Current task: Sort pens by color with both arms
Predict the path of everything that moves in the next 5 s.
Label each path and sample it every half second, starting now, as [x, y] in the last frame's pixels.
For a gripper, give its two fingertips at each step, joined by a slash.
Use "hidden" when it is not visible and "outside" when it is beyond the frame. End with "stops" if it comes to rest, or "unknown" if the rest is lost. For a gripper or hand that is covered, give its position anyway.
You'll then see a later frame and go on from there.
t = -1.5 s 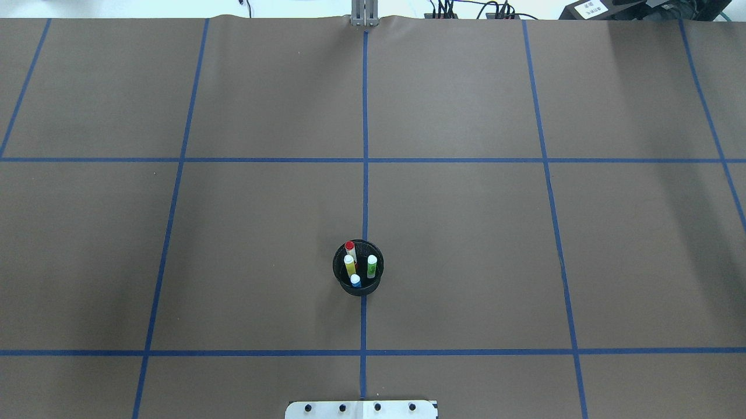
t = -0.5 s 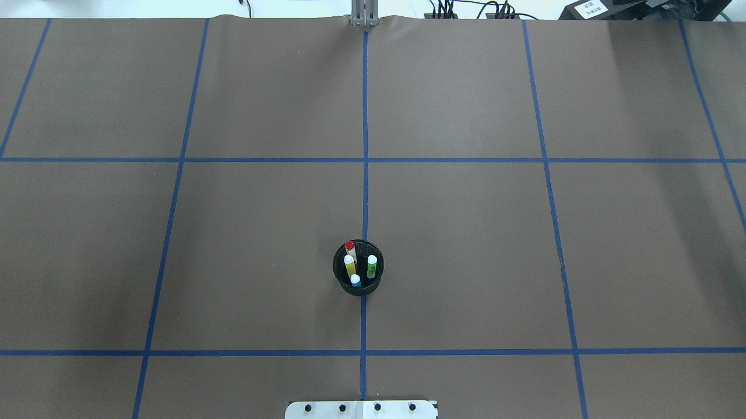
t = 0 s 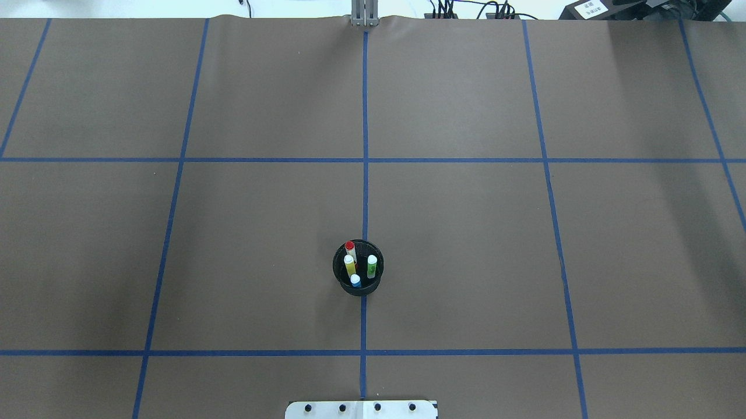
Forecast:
robot's right gripper: outside outside outside outside outside outside outside [696, 135]/[743, 133] [582, 145]/[631, 146] [502, 183]/[554, 186] [440, 242]/[494, 242]

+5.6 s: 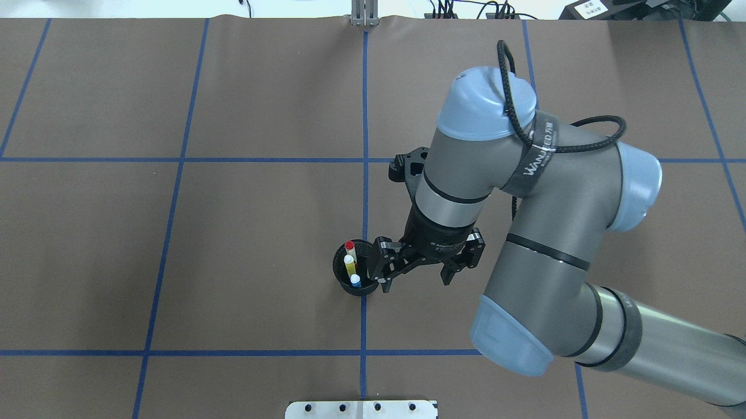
robot's right gripper: [382, 289]/[437, 282] [342, 293]/[398, 287] [333, 284]/[386, 278] [330, 298]/[380, 291] [333, 298]/[375, 293] [339, 289]/[373, 286] [339, 284]/[373, 283] [337, 286]/[369, 285] [342, 287]/[368, 286] [344, 284]/[368, 283] [349, 283]/[363, 282]

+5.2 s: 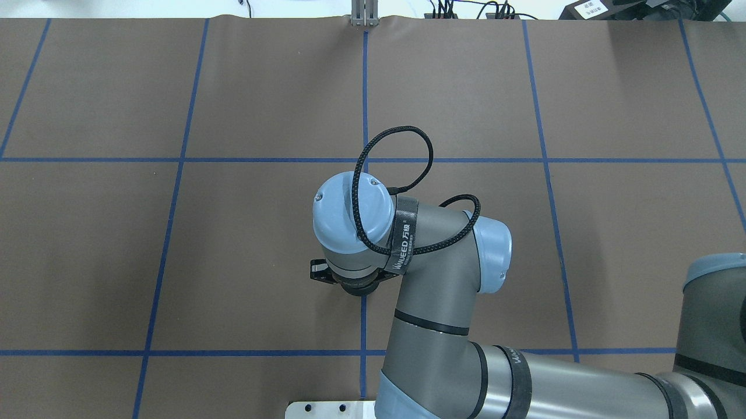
blue pen: hidden hidden hidden hidden [370, 261] [384, 211] hidden hidden [441, 109] hidden hidden
robot's right gripper: [350, 282]/[360, 281] [346, 271]/[356, 271] [350, 269]/[360, 268] [363, 268]/[374, 268] [370, 251]/[382, 251] [383, 186]/[396, 187] [433, 114]/[445, 115] [452, 108]/[461, 109] [433, 121]/[442, 122] [429, 138]/[437, 138] [420, 143]/[428, 143]

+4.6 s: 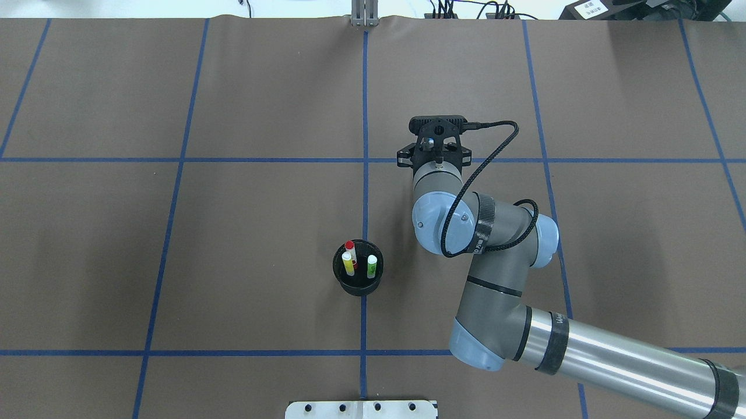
robot's left gripper: outside outside outside outside outside outside [91, 86]/[143, 80] [210, 150]/[262, 142] [292, 203]/[344, 194] [321, 232]/[370, 224] [330, 240]/[364, 236]
robot's right gripper: [427, 141]/[436, 141] [416, 146]/[424, 146] [413, 152]/[421, 152] [407, 151]/[420, 150] [387, 136]/[426, 132] [414, 98]/[461, 94] [466, 74]/[516, 76] [509, 84]/[559, 89] [505, 94]/[555, 99] [493, 106]/[542, 110] [490, 108]/[540, 112]

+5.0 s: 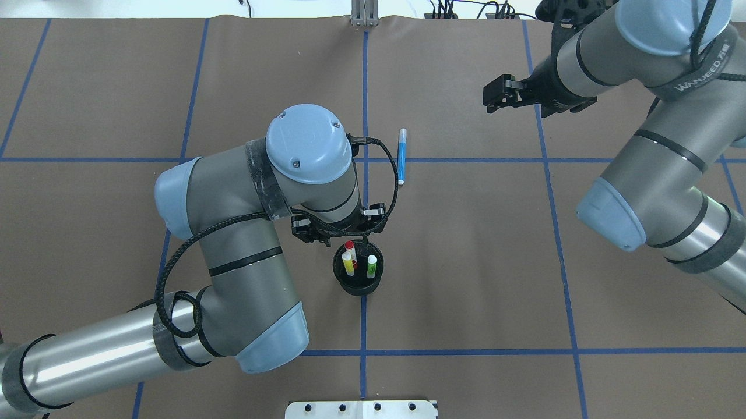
red and white marker: [352, 255] [352, 255] [352, 255] [352, 255] [352, 255] [347, 245] [338, 229] [333, 208] [342, 164] hidden hidden
green pen: [372, 268] [372, 268] [372, 268] [372, 268] [372, 268] [369, 264] [365, 258] [361, 253] stops
robot's left gripper: [330, 241]/[364, 236] [335, 243]/[363, 239] [340, 249]/[364, 246] [343, 250]/[361, 248] [345, 250]/[355, 249] [340, 250]/[350, 249] [331, 241]/[342, 239] [318, 200]/[329, 198] [328, 157]/[339, 155] [343, 128]/[352, 123] [361, 137]/[370, 133]

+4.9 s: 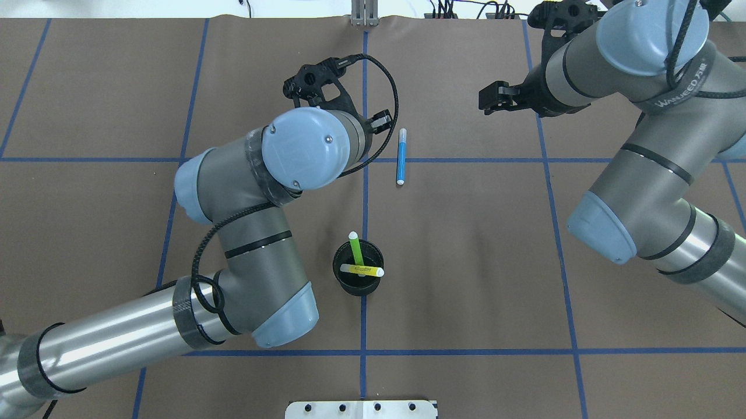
robot's left gripper: [359, 134]/[367, 130] [360, 143]/[368, 140] [365, 145]/[373, 141] [375, 140]/[382, 137] [371, 132]/[378, 129] [366, 137]/[377, 132] [356, 137]/[392, 124] [317, 108]/[364, 96] [242, 84]/[290, 76] [210, 80]/[258, 72] [203, 79]/[251, 71]
robot's right gripper: [488, 110]/[537, 112] [485, 113]/[534, 114] [482, 115]/[532, 116] [482, 116]/[531, 117] [480, 118]/[529, 118] [479, 119]/[528, 119] [478, 119]/[527, 119] [455, 115]/[505, 114] [394, 148]/[445, 142] [358, 207]/[408, 195] [348, 244]/[396, 229]

